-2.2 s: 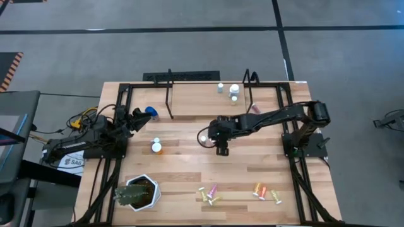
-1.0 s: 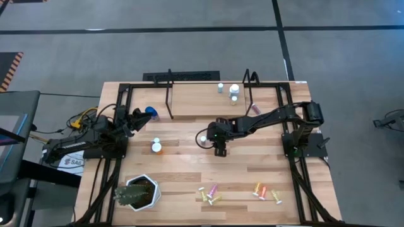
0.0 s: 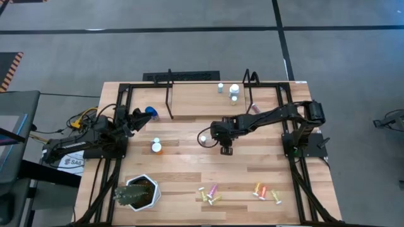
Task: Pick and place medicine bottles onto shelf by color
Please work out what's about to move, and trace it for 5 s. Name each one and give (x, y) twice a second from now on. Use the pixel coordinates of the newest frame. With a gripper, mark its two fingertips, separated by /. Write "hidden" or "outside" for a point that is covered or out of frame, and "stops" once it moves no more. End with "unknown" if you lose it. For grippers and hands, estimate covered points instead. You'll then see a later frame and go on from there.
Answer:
robot's right gripper: (221, 142)/(221, 136) (225, 112)/(228, 108) (225, 109)/(229, 105) (222, 105)/(224, 100) (224, 101)/(227, 97) (223, 103)/(226, 99) (220, 102)/(224, 95) (221, 94)/(225, 87) (229, 100)/(233, 93) (236, 100)/(240, 92) (247, 100)/(252, 92)

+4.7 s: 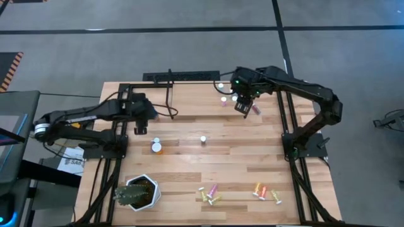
blue-lidded jar: (152, 114) (152, 114) (152, 114) (152, 114) (152, 113) (151, 105) (151, 96) hidden hidden hidden (185, 89)
robot's left gripper: (148, 109)/(148, 118) (150, 105)/(150, 114) (153, 105)/(152, 114) (152, 107)/(151, 115) (150, 109)/(150, 117) (148, 106)/(150, 113) (151, 87)/(155, 93) (181, 89)/(185, 95) (189, 89)/(192, 95) (184, 85)/(187, 90) (185, 85)/(185, 92)
robot's right gripper: (240, 100)/(244, 92) (251, 102)/(256, 94) (254, 116)/(258, 110) (253, 121)/(258, 115) stops

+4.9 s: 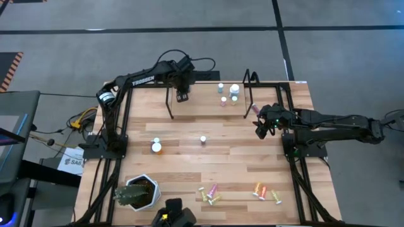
robot's left gripper: (184, 85)/(185, 91) (185, 88)/(183, 94) (185, 88)/(182, 96) (186, 87)/(184, 94) (185, 85)/(184, 95) (186, 80)/(186, 91) (176, 101)/(179, 113) (156, 133)/(165, 140) (153, 143)/(162, 149) (152, 146)/(159, 150) (160, 148)/(166, 152)

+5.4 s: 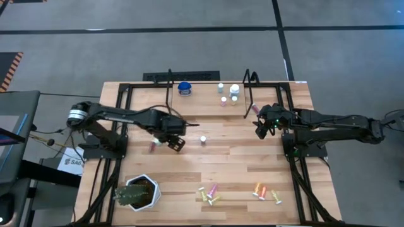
robot's left gripper: (168, 138)/(174, 143) (181, 121)/(184, 128) (182, 107)/(182, 115) (180, 98)/(180, 105) (180, 97)/(179, 104) (180, 95)/(179, 103) (182, 90)/(181, 100) (174, 111)/(174, 122) (150, 130)/(157, 138) (153, 134)/(160, 141) (154, 137)/(159, 142)

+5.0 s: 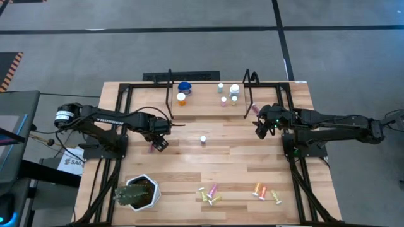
robot's left gripper: (154, 137)/(159, 142) (161, 137)/(164, 140) (174, 123)/(176, 127) (188, 108)/(188, 112) (192, 99)/(192, 103) (189, 95)/(189, 99) (190, 95)/(190, 99) (190, 90)/(190, 97) (182, 103)/(184, 110) (156, 130)/(163, 134) (150, 142)/(157, 145)

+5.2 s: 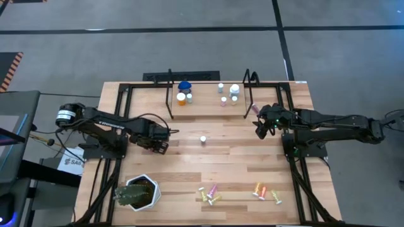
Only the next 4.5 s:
small magenta bottle: hidden hidden hidden (193, 132) (197, 130) (202, 129) (206, 124) (207, 118) stops
robot's left gripper: (149, 147)/(156, 150) (147, 149)/(153, 152) (155, 149)/(158, 150) (183, 138)/(185, 141) (195, 133)/(196, 136) (203, 130)/(203, 134) (207, 129)/(206, 134) (207, 119)/(207, 123) stops
robot's right gripper: (252, 122)/(257, 116) (252, 122)/(257, 116) (252, 122)/(257, 116) (252, 122)/(257, 116) (252, 122)/(256, 115) (244, 114)/(249, 108) (238, 104)/(241, 97) (227, 104)/(230, 97) (215, 115)/(217, 107) (205, 121)/(206, 112)

